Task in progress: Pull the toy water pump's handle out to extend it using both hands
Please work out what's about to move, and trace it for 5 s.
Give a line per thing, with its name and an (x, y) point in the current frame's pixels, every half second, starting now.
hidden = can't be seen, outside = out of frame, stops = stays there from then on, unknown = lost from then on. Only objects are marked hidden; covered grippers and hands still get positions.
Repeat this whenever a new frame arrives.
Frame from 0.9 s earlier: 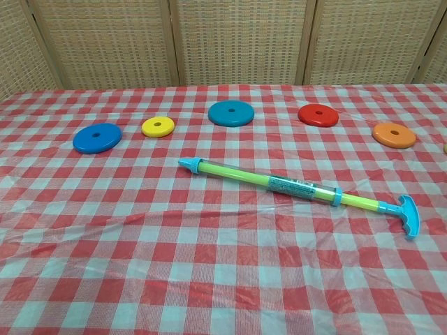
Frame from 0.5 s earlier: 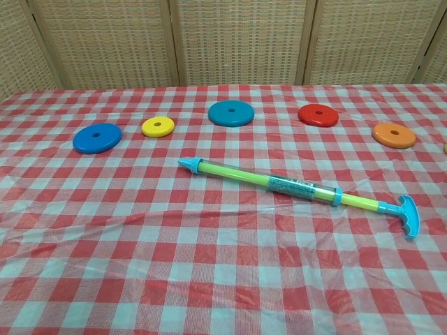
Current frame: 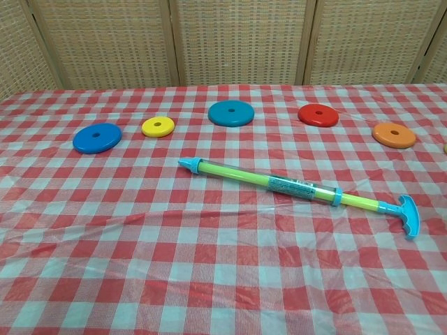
green and blue toy water pump: (295, 188) (295, 188) (295, 188) (295, 188) (296, 187) (295, 188) (288, 172) (289, 147) (286, 124) (268, 120) (255, 113)
robot's left hand: outside outside outside outside outside outside outside outside (5, 110) (66, 83) (129, 93)
robot's right hand: outside outside (414, 176) (415, 194) (415, 204) (418, 195) (418, 158) (417, 106) (425, 78) (408, 80) (387, 71)

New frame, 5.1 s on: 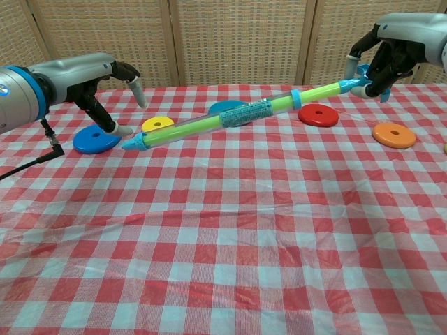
green and blue toy water pump: (252, 112) (252, 114) (253, 116) (254, 118) (254, 115) (254, 112) (250, 114) (252, 116) (251, 139) (246, 174) (243, 179)
robot's left hand: (136, 96) (146, 107) (155, 119) (157, 120) (150, 118) (120, 117) (95, 123) (90, 123) (93, 127) (97, 134) (70, 120)
robot's right hand: (387, 72) (387, 74) (388, 75) (388, 78) (397, 76) (422, 71) (446, 69) outside outside outside outside

